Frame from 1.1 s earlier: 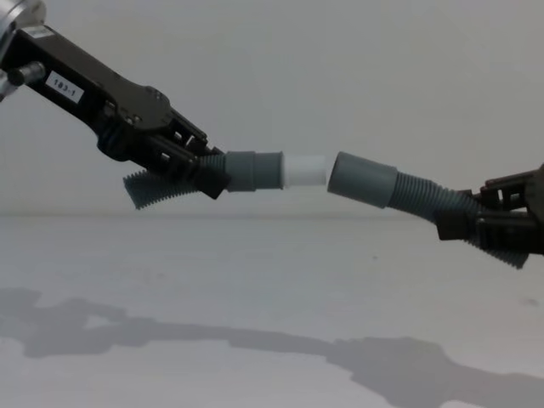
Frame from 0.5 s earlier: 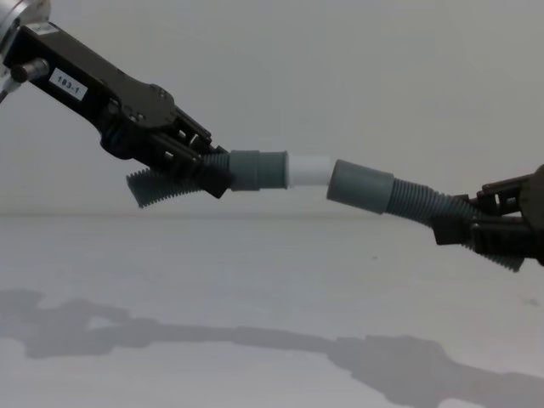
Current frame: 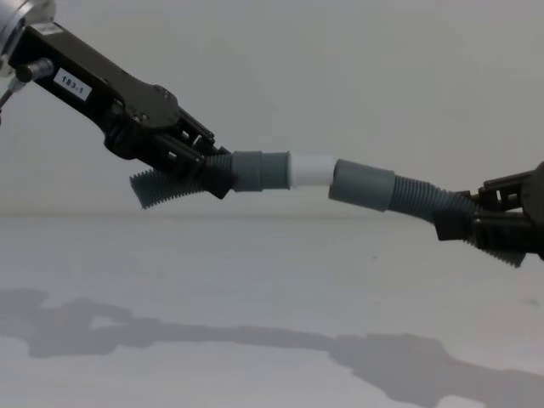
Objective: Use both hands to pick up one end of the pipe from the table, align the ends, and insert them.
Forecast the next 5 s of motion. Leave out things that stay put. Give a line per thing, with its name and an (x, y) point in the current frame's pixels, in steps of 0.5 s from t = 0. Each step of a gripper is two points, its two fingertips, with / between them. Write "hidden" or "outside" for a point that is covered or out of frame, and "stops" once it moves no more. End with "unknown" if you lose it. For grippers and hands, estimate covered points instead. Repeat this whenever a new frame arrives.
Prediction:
gray hose with white connector: (228, 175) (230, 174) (234, 172) (237, 171) (239, 171) (236, 175) (230, 178) (225, 179) (227, 180) stops
gray hose with wide socket: (425, 206) (432, 200) (435, 201) (436, 205) (437, 207) (439, 206) (439, 206) (438, 207) (433, 211) (428, 213) (424, 217)
robot's left gripper: (238, 173)/(233, 187) (238, 174)/(234, 187) (244, 171)/(240, 184) (248, 169)/(245, 182) (250, 169)/(246, 183) (247, 172)/(243, 186) (237, 176)/(234, 190) (234, 178)/(231, 192) (237, 178)/(233, 192) stops
robot's right gripper: (433, 222)/(439, 208) (442, 217)/(447, 203) (445, 219)/(449, 205) (442, 222)/(446, 207) (442, 222)/(447, 208) (445, 223)/(450, 210) (448, 224)/(453, 211) (446, 225)/(451, 212) (440, 230)/(445, 216) (435, 232)/(440, 218) (432, 235)/(437, 221)

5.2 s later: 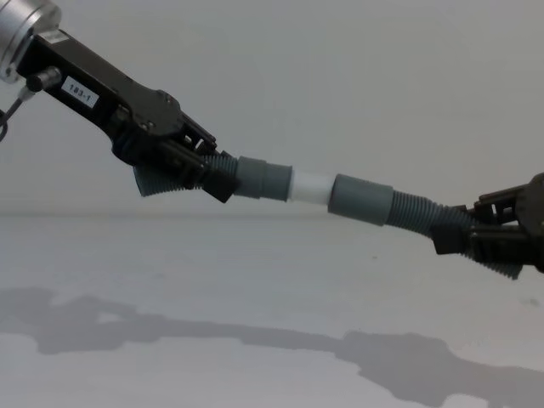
gray hose with wide socket: (423, 218) (423, 217) (423, 215) (421, 213) (417, 211) (414, 207) (414, 203) (417, 202) (419, 203) stops
robot's left gripper: (239, 177)/(236, 191) (242, 179)/(239, 192) (243, 180)/(239, 194) (243, 181)/(240, 195) (247, 180)/(243, 193) (245, 179)/(242, 192) (247, 178)/(243, 192) (249, 181)/(245, 194) (250, 181)/(245, 195) (248, 178)/(243, 192) (246, 176)/(242, 190)
robot's right gripper: (431, 237)/(436, 223) (430, 238)/(435, 224) (428, 233)/(434, 220) (425, 228)/(431, 216) (421, 226)/(427, 215) (419, 223)/(424, 211) (421, 221)/(426, 207) (426, 221)/(429, 205) (429, 224)/(431, 206) stops

